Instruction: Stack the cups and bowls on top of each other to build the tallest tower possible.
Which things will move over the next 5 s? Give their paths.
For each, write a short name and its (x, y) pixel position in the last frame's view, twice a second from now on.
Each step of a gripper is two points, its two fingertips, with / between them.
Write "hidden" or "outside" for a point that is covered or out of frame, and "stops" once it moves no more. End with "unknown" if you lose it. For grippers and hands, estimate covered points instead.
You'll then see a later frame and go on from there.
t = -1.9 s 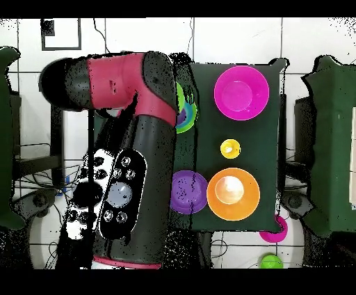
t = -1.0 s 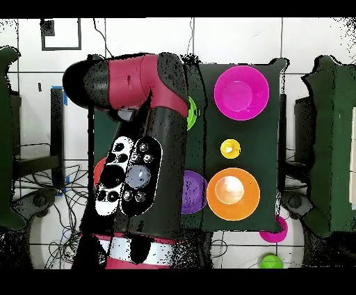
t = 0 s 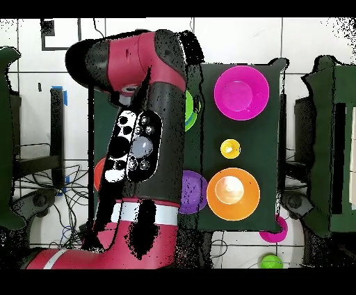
gripper: (168, 103)/(168, 103) (167, 103)/(167, 103) (166, 99)/(166, 99) (169, 93)/(169, 93) (170, 94)/(170, 94) (170, 97)/(170, 97) (170, 99)/(170, 99) stops

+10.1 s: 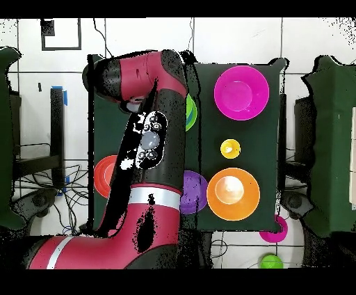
small green cup: (175, 109) (175, 109) (176, 111) (177, 112) (178, 114) (179, 117) (179, 118) (179, 118) (179, 118) (179, 118) (176, 117)
gripper: (168, 103)/(168, 103) (167, 103)/(167, 103) (168, 107)/(168, 107) (168, 109)/(168, 109) (169, 112)/(169, 112) (169, 117)/(169, 117) (170, 118)/(170, 118) (170, 118)/(170, 118) (170, 117)/(170, 117) (170, 117)/(170, 117) (168, 114)/(168, 114)

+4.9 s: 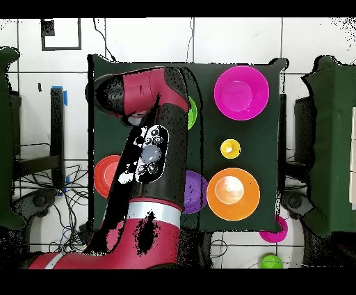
small green cup: (177, 117) (173, 117) (171, 117) stops

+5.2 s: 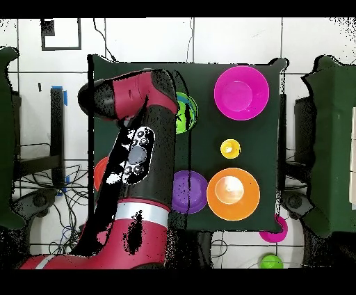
small green cup: (171, 119) (171, 120) (174, 123) (175, 124) (177, 120) (179, 116) (182, 114) (182, 114) (182, 115) (182, 115) hidden
gripper: (166, 115)/(166, 115) (166, 116)/(166, 116) (167, 120)/(167, 120) (169, 123)/(169, 123) (169, 118)/(169, 118) (168, 115)/(168, 115) (168, 115)/(169, 115) (163, 115)/(174, 116) (163, 115)/(174, 117) (160, 114)/(171, 116) (155, 109)/(168, 112)

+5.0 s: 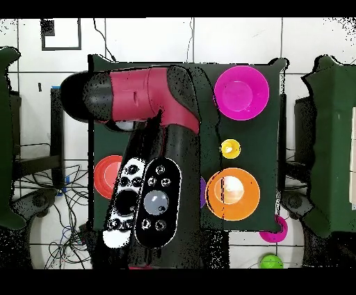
gripper: (155, 109)/(168, 112) (177, 88)/(191, 94) (250, 89)/(266, 94) (260, 111)/(274, 114) (250, 121)/(264, 124) (256, 127)/(269, 129) (243, 133)/(255, 134) (228, 138)/(239, 138) (227, 138)/(237, 137) (230, 133)/(230, 133) (228, 133)/(231, 133)

